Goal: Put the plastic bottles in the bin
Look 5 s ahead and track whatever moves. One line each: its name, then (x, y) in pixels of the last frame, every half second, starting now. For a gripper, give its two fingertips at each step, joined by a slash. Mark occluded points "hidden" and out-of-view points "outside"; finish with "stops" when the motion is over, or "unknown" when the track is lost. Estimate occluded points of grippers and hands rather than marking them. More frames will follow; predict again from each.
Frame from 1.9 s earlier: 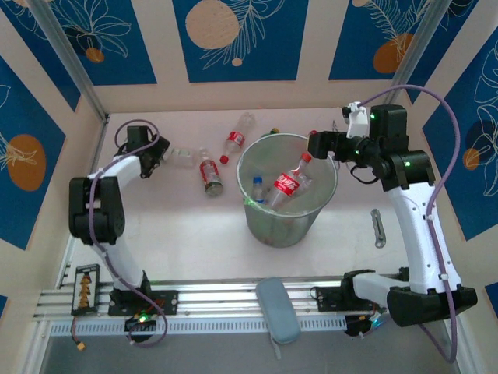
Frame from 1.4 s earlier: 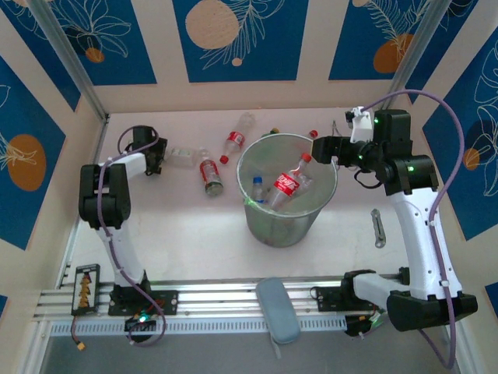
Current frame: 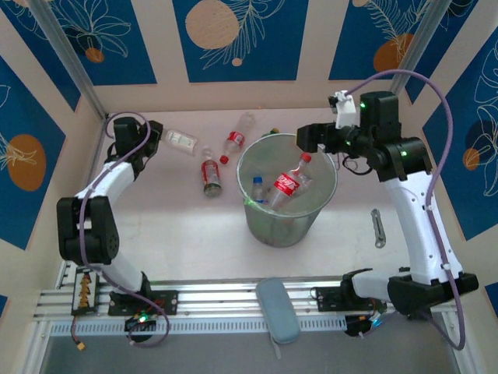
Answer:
clear square bottle with white cap: (177, 140) (190, 137) (198, 135) (207, 133) (228, 122) (266, 97) (279, 154) (270, 183) (264, 196) stops
robot's left gripper: (157, 137)/(160, 128) (171, 122)/(175, 115) (186, 107)/(188, 102) (203, 111)/(205, 107) (200, 114)/(205, 103) (204, 135)/(217, 132) (237, 160)/(249, 161) (239, 158)/(250, 159) (239, 158)/(250, 158) (226, 145)/(248, 146) (181, 148)/(206, 142)
robot's right gripper: (299, 135)/(324, 132) (229, 133)/(251, 120) (212, 137)/(230, 126) (208, 139)/(222, 132) (212, 136)/(222, 130) (261, 105)/(275, 98) (280, 167)/(293, 162) (269, 191)/(283, 187) (265, 188)/(285, 184) (274, 166)/(296, 158) (284, 147)/(311, 137)

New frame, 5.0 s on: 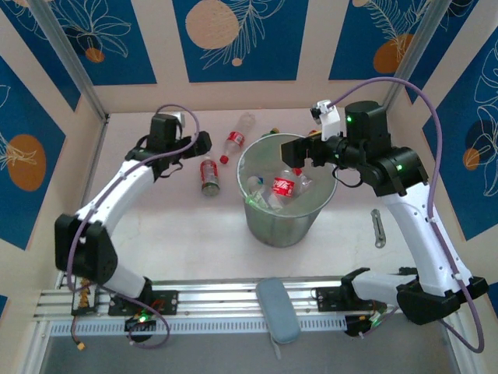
Qoo bottle with white cap: (209, 173) (209, 173) (208, 172) (207, 170) (210, 159) (216, 142) (221, 129) (222, 127) (246, 115) (289, 124) (301, 168)
robot's left gripper: (181, 148)/(206, 141) (191, 174)/(216, 170) (194, 186)/(215, 182) (197, 186)/(212, 183) (189, 156)/(204, 154) (200, 143)/(213, 146) (215, 152)/(225, 157) (213, 152)/(224, 158) (208, 146)/(226, 157) (228, 148)/(247, 155) (237, 154)/(255, 161)
robot's right gripper: (284, 147)/(311, 137) (290, 146)/(318, 138) (291, 150)/(318, 144) (290, 152)/(318, 146) (285, 146)/(310, 141) (235, 132)/(257, 123) (214, 123)/(230, 117) (215, 120)/(224, 117) (222, 104)/(232, 100) (285, 106)/(298, 102) (294, 156)/(307, 156)

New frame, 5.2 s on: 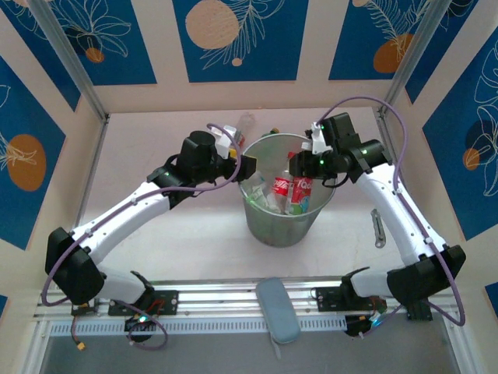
Qoo bottle with white cap: (301, 182) (297, 184) (296, 187) (296, 189) (297, 193) (296, 181) (291, 171) stops
translucent bin with green liner: (286, 189) (286, 189) (286, 189) (286, 189) (285, 192) (284, 186) (280, 178) stops
Coca-Cola logo bottle: (282, 185) (281, 185) (279, 184) (278, 184) (278, 187) (275, 180) (270, 173) stops
robot's left gripper: (237, 154)/(255, 161) (238, 154)/(255, 160) (239, 154)/(254, 159) (245, 152)/(253, 154) (249, 148)/(250, 149) (237, 144)/(237, 144) (212, 141)/(232, 143) (215, 143)/(238, 146) (162, 143)/(184, 137) (167, 157)/(189, 150) (174, 160)/(195, 153)
robot's right gripper: (293, 169)/(306, 169) (288, 171)/(308, 172) (288, 161)/(304, 160) (291, 158)/(308, 157) (312, 137)/(329, 137) (311, 134)/(328, 136) (314, 126)/(330, 131) (326, 122)/(340, 132) (305, 125)/(321, 138) (292, 128)/(311, 140) (297, 141)/(313, 149)

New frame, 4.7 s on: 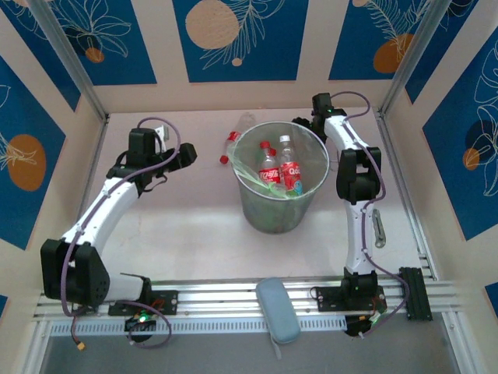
clear square bottle with white cap: (265, 188) (265, 188) (265, 188) (263, 192) (261, 197) stops
Qoo bottle with white cap: (290, 169) (290, 169) (290, 170) (289, 174) (286, 181) stops
cola bottle with red cap: hidden hidden hidden (341, 117) (349, 117) (338, 118) (306, 125) (293, 132) (281, 140) (276, 143) (277, 143)
translucent bin with green liner: (279, 176) (279, 176) (279, 176) (277, 179) (272, 184) stops
robot's left gripper: (172, 160)/(193, 152) (174, 161)/(195, 154) (175, 154)/(194, 146) (213, 148)/(231, 144) (223, 151)/(241, 147) (226, 153)/(243, 149) (228, 153)/(245, 149) (229, 155)/(246, 150) (227, 151)/(246, 147) (190, 137)/(211, 130) (204, 138)/(225, 134)
robot's right gripper: (292, 135)/(311, 146) (303, 140)/(316, 148) (326, 114)/(338, 121) (358, 89)/(375, 94) (368, 90)/(387, 94) (358, 88)/(376, 91) (293, 103)/(309, 102) (272, 124)/(291, 122) (280, 122)/(302, 120) (312, 115)/(337, 119) (335, 128)/(355, 140)

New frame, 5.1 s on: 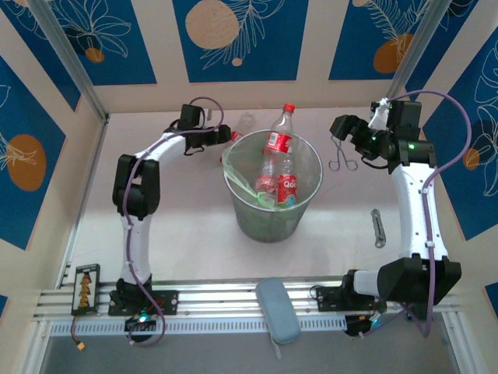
cola bottle with red cap: (238, 136) (237, 136) (236, 136) (225, 111) (215, 93) (223, 101) (242, 111) (256, 114) (290, 119) (320, 137) (307, 157)
robot's left gripper: (208, 140)/(229, 136) (221, 148)/(242, 146) (225, 150)/(239, 149) (220, 150)/(232, 148) (202, 113)/(215, 111) (215, 127)/(227, 128) (231, 138)/(242, 141) (236, 137)/(252, 143) (224, 138)/(243, 143) (223, 147)/(243, 150) (226, 149)/(243, 151)
robot's right gripper: (334, 128)/(353, 141) (325, 122)/(345, 135) (319, 124)/(341, 135) (328, 127)/(350, 138) (325, 117)/(346, 125) (254, 100)/(275, 99) (240, 93)/(259, 93) (255, 88)/(269, 89) (312, 80)/(327, 84) (327, 108)/(341, 113) (307, 128)/(321, 134)

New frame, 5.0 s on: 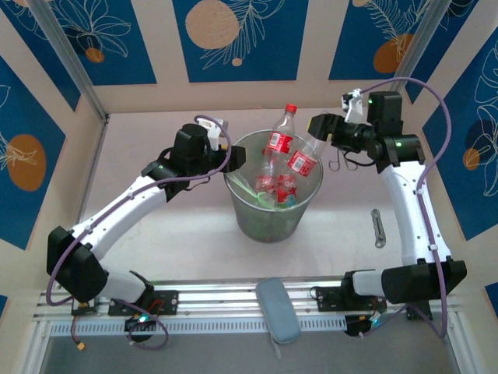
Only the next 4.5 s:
clear square bottle with white cap: (261, 197) (261, 197) (255, 201) (225, 174) (213, 165) (212, 165) (213, 165) (216, 165) (229, 171) (244, 177)
Qoo bottle with white cap: (286, 181) (286, 182) (283, 187) (248, 157) (232, 146) (232, 145) (233, 145) (236, 146) (249, 152) (264, 159)
cola bottle with red cap: (279, 143) (279, 144) (282, 151) (236, 124) (214, 116) (213, 115) (214, 115) (219, 115) (235, 120) (252, 125)
cola bottle with red cap: (308, 155) (298, 177) (296, 188) (262, 151) (249, 138) (248, 138) (248, 138) (253, 139) (262, 146) (271, 153)
green bottle with yellow cap: hidden hidden (265, 146) (265, 146) (265, 146) (265, 146) (266, 147) (278, 150) (277, 130) (276, 110)
translucent bin with green liner: (272, 184) (272, 184) (270, 188) (236, 163) (222, 155) (222, 154) (222, 154) (224, 154) (239, 160) (254, 165)
Coca-Cola logo bottle: (265, 180) (265, 180) (266, 185) (232, 159) (217, 151) (217, 150) (218, 150) (221, 150) (235, 156) (250, 161)
robot's left gripper: (226, 149)/(243, 151) (229, 148)/(242, 150) (233, 145)/(236, 145) (195, 135)/(198, 135) (172, 131)/(174, 130) (173, 130)/(176, 129) (174, 130)/(176, 129) (180, 128)/(182, 128) (198, 127)/(200, 126) (220, 131)/(222, 131)
robot's right gripper: (309, 126)/(323, 132) (305, 130)/(323, 138) (325, 126)/(344, 135) (324, 132)/(342, 142) (312, 135)/(332, 145) (269, 135)/(290, 145) (255, 138)/(275, 148) (273, 144)/(286, 150) (314, 121)/(328, 128) (305, 106)/(322, 106)

